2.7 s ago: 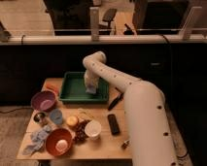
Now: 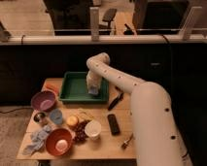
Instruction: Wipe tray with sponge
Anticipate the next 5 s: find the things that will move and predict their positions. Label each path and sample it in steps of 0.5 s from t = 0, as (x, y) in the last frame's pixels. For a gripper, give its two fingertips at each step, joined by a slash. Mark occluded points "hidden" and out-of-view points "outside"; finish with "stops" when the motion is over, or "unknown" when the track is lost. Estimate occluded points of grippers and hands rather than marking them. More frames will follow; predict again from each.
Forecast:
blue sponge: (93, 91) (95, 92) (96, 92) (97, 92) (98, 93) (97, 93) (92, 92) (93, 94) (97, 93) (94, 92) (91, 93)
robot's right gripper: (91, 88)/(89, 88) (91, 89)/(90, 89) (93, 90)/(92, 90) (92, 87)/(90, 87) (88, 93)/(86, 93) (95, 90)/(93, 90) (88, 89)/(86, 89) (89, 94)/(87, 95) (95, 92)/(94, 92) (89, 87)/(88, 87) (87, 91)/(85, 91)

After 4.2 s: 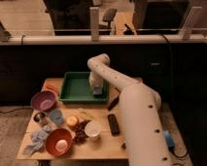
blue sponge: (98, 91) (92, 92) (94, 93) (99, 93) (92, 89) (93, 93) (96, 94) stops
robot's right gripper: (94, 89)/(92, 89) (87, 88)/(85, 88) (90, 93)/(88, 93) (96, 91)/(94, 91) (88, 87)/(86, 87) (86, 91)/(84, 92) (92, 92)/(91, 92) stops

